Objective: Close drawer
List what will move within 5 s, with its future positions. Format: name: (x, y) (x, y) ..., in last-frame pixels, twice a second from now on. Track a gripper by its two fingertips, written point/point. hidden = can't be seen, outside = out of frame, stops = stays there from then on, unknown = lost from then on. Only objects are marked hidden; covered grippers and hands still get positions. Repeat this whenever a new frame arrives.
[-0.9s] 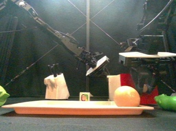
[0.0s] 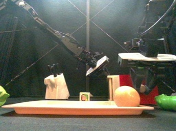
red-fronted wooden drawer: (135, 89) (132, 88) (129, 88) (127, 88) (127, 88) (126, 88) (126, 88) (126, 88) stops
right gripper: (138, 91)/(147, 92) (132, 89)/(141, 90) (126, 86)/(135, 87) (124, 86)/(132, 87) (123, 87)/(132, 87) (122, 87)/(131, 88) (122, 88)/(131, 88) (121, 89)/(131, 89) (121, 89)/(130, 89) (119, 89)/(131, 89) (117, 88)/(131, 88)

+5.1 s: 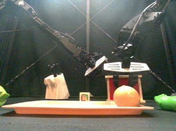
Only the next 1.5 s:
left gripper: (112, 82)/(110, 81) (111, 81)/(109, 80) (113, 79)/(110, 79) (113, 77)/(109, 78)

